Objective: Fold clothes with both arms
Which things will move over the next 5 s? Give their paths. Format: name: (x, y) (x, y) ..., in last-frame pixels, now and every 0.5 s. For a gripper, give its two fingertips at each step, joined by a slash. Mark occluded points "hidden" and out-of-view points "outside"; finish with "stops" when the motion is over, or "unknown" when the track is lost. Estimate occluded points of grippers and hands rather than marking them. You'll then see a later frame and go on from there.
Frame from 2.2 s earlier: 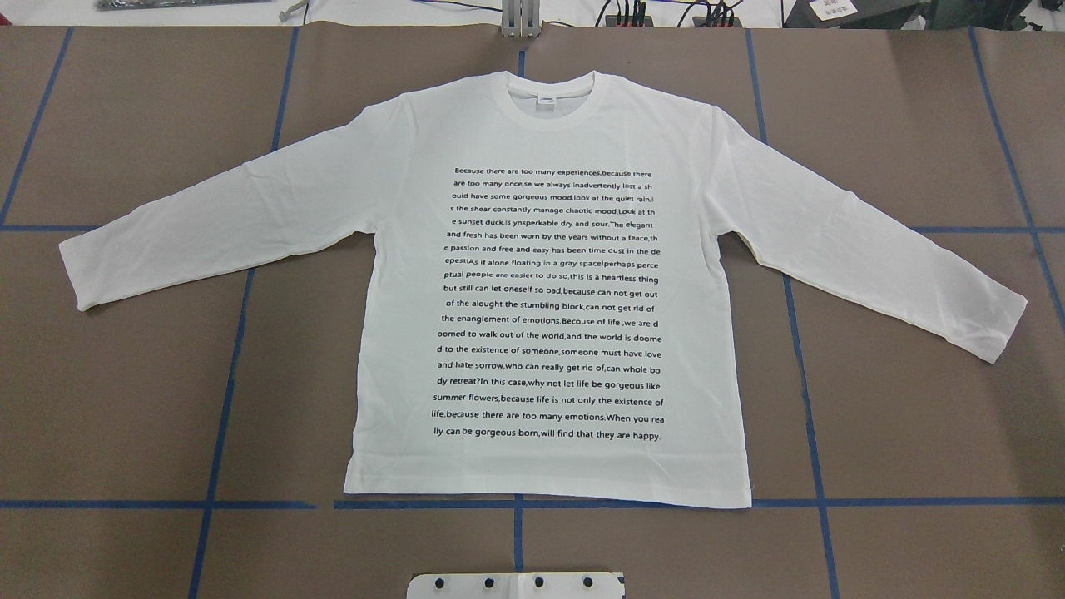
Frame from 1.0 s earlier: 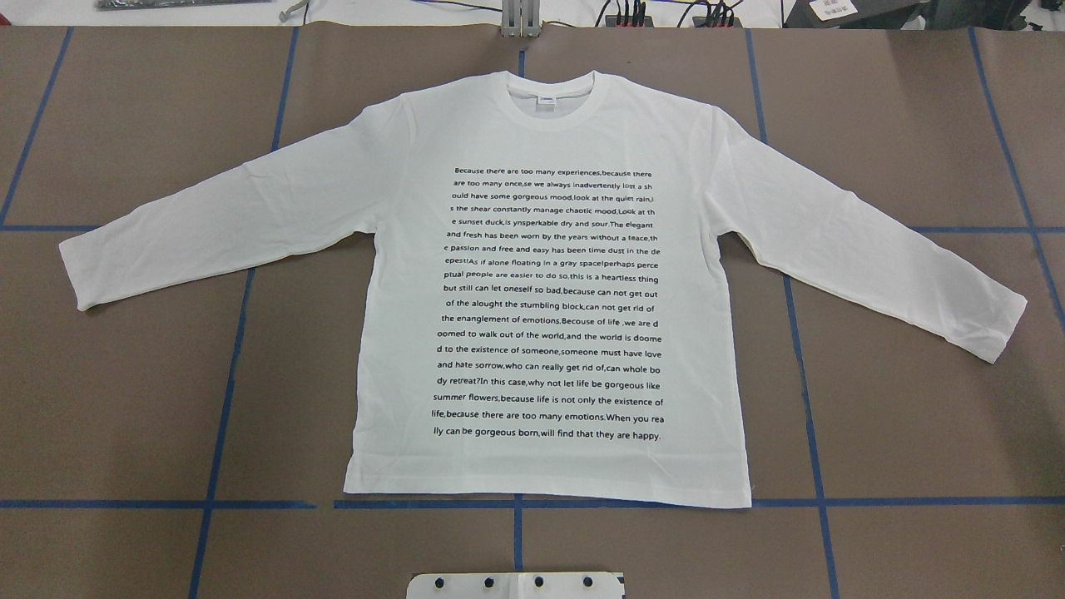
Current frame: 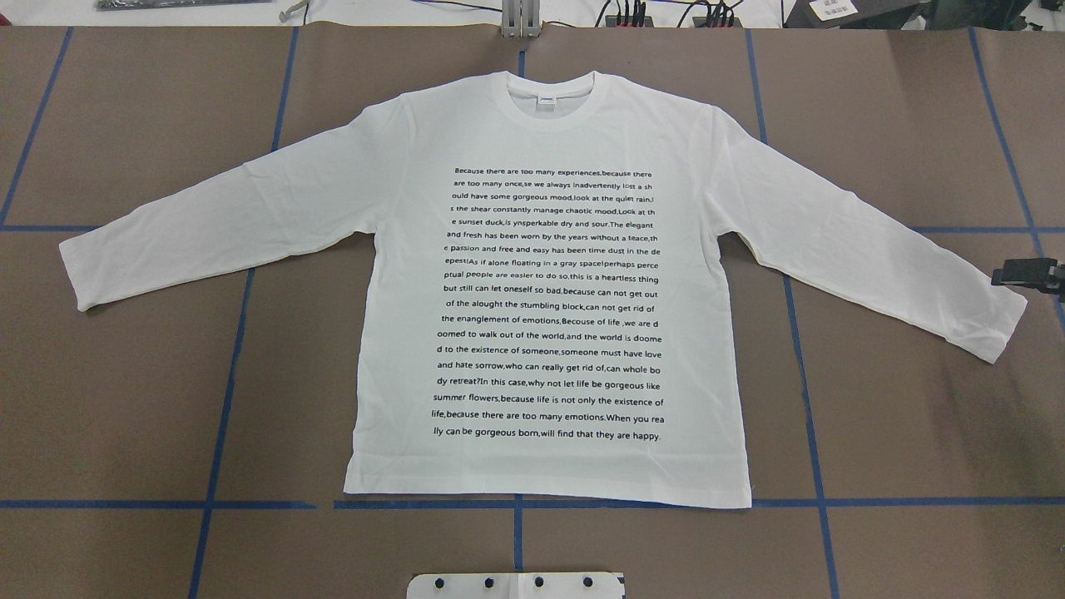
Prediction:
white long-sleeve printed shirt: (548, 283) (548, 283) (548, 283) (548, 283) (548, 283) (546, 282) (540, 281) (530, 280) (517, 283) stops
robot's right gripper: (999, 278)/(1061, 293) (976, 301)/(1030, 314) (975, 323)/(1017, 332) (983, 335)/(1023, 343) (993, 338)/(999, 340) (979, 312)/(979, 312) (923, 196)/(924, 196) (806, 77)/(806, 77) (606, 87)/(606, 87) (501, 127)/(502, 127) (439, 182)/(439, 182)

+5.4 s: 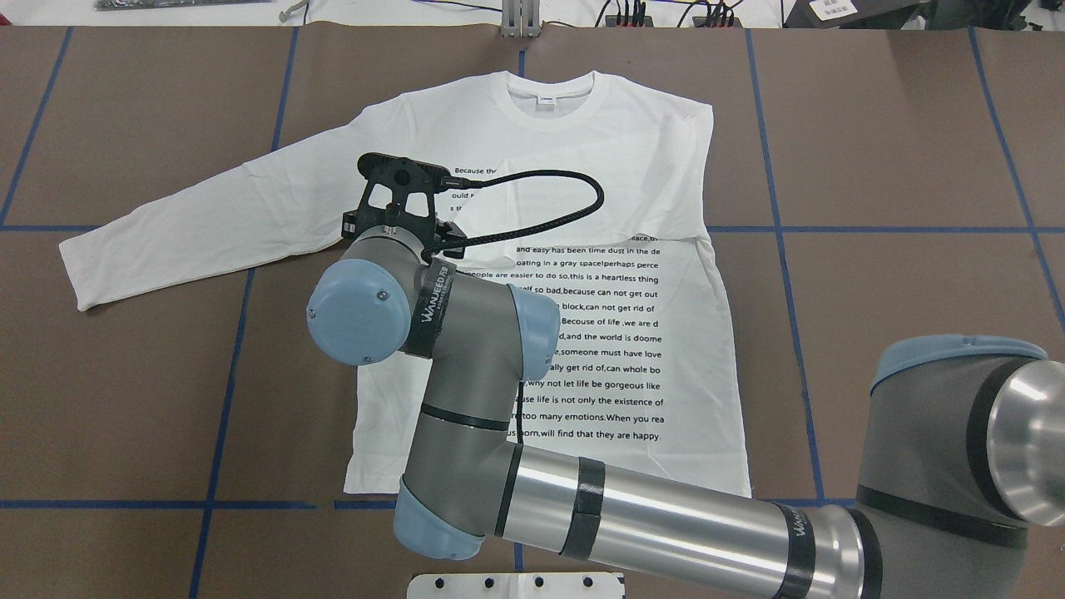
robot's left gripper: outside outside outside (103, 135)/(150, 169) (314, 208)/(375, 227) (426, 243)/(490, 248) (476, 237)/(529, 234) (480, 239)/(521, 236) (492, 258)/(526, 255) (505, 258)/(509, 257) (501, 252)/(501, 252)
robot's right gripper: (404, 212)/(432, 217) (459, 166)/(522, 183) (607, 107)/(675, 120) (771, 110)/(843, 109) (941, 128)/(1010, 119) (1018, 139)/outside stops

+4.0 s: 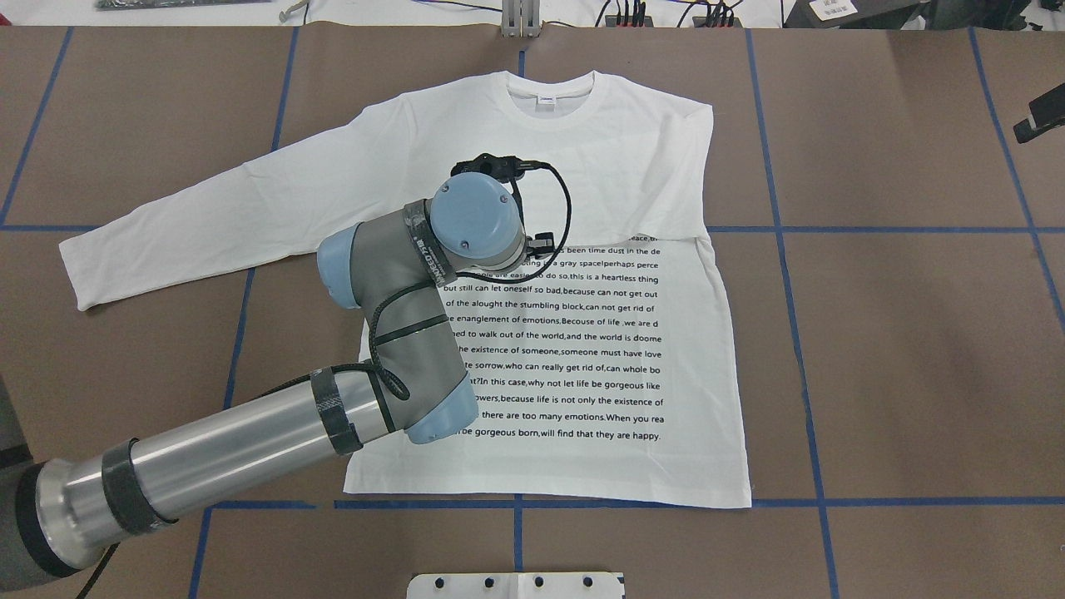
robot's left gripper: (493, 259)/(525, 256) (505, 257)/(508, 257) (499, 250)/(500, 250) (445, 213)/(445, 213) (402, 185)/(402, 185) (365, 164)/(374, 166) (273, 148)/(323, 170) (140, 201)/(185, 229) (70, 236)/(118, 264) (35, 253)/(84, 280) (47, 269)/(87, 292)

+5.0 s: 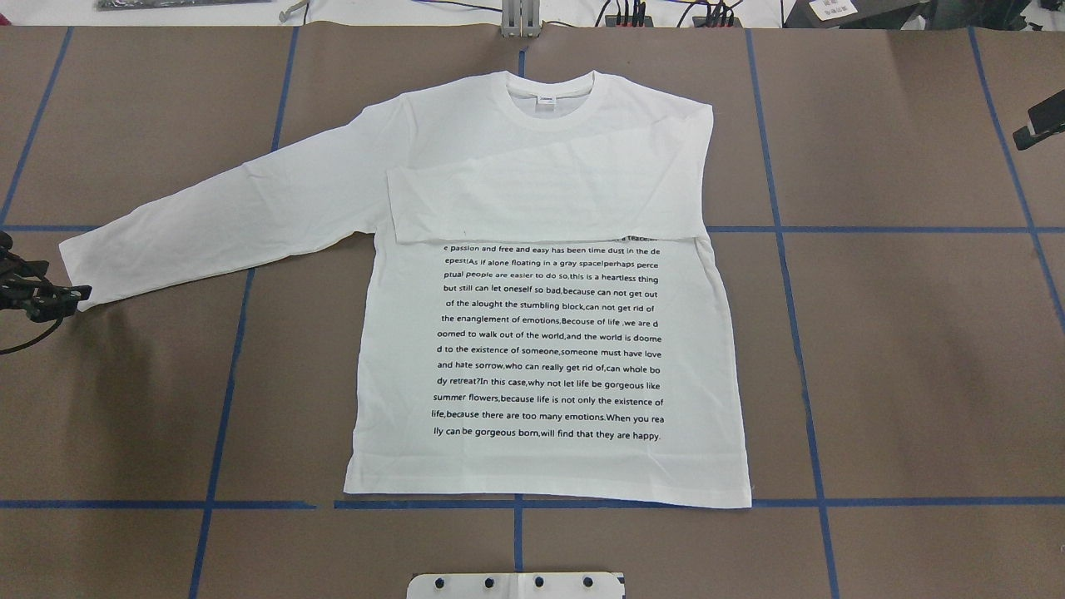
white long-sleeve printed shirt: (508, 286) (508, 286) (508, 286) (511, 286) (518, 286) (531, 287) (543, 290) (548, 294) stops
robot's left gripper: (49, 269)/(88, 293) (69, 284)/(105, 307) (79, 289)/(104, 305) (101, 290)/(101, 291) (166, 228)/(167, 229) (306, 136)/(307, 136) (470, 113)/(471, 113) (577, 173)/(578, 173) (641, 265)/(643, 265) (614, 252)/(660, 255) (512, 187)/(572, 200)
robot's right gripper: (1020, 143)/outside (1021, 145)/outside (1021, 145)/outside (1020, 145)/outside (1019, 145)/outside (1019, 143)/outside (1019, 143)/outside (1019, 145)/outside (1020, 145)/outside (991, 146)/(1060, 140) (845, 146)/(913, 146)

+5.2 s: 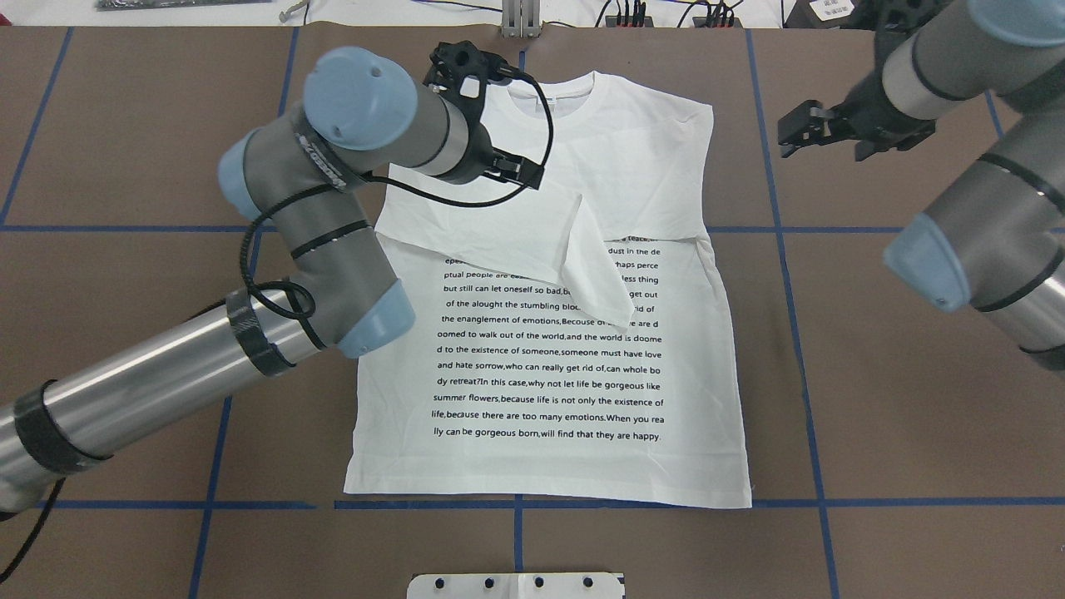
robot's left gripper: (475, 164)/(532, 181) (323, 111)/(370, 146) (257, 104)/(301, 144) (251, 107)/(295, 147) (251, 108)/(296, 148) (256, 110)/(303, 147) (261, 111)/(308, 147) (297, 162)/(346, 192) (309, 274)/(366, 291) (311, 406)/(372, 409) (323, 451)/(372, 453)
robot's right gripper: (787, 151)/(856, 154) (643, 166)/(709, 175) (553, 202)/(611, 213) (550, 251)/(605, 259) (573, 269)/(628, 268) (649, 252)/(704, 233) (722, 230)/(781, 203) (730, 253)/(800, 243) (739, 300)/(805, 311) (747, 382)/(812, 398) (756, 406)/(822, 420)

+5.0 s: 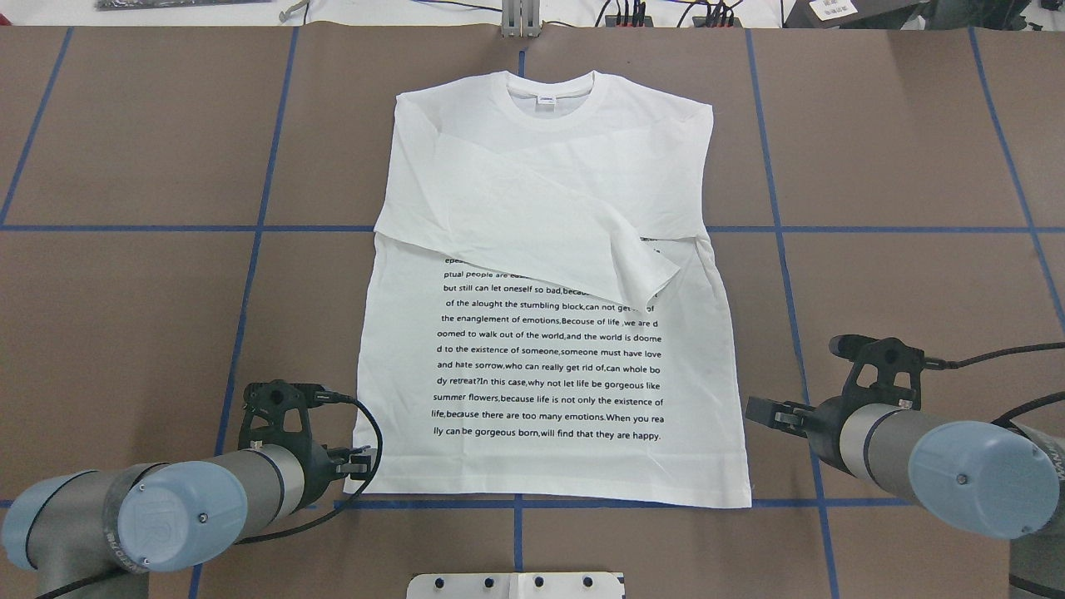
robot's left gripper: (325, 451)/(372, 453) (346, 469)/(375, 471) (352, 486)/(377, 488) (365, 488)/(366, 488) (371, 490)/(372, 490) stops
robot's right gripper: (756, 406)/(822, 421) (756, 408)/(822, 422) (756, 410)/(822, 424) (755, 411)/(821, 426) (744, 426)/(809, 443) (731, 460)/(779, 474) (732, 478)/(770, 487) (733, 488)/(769, 495) (736, 493)/(768, 499) (736, 495)/(755, 498) (735, 495)/(751, 497)

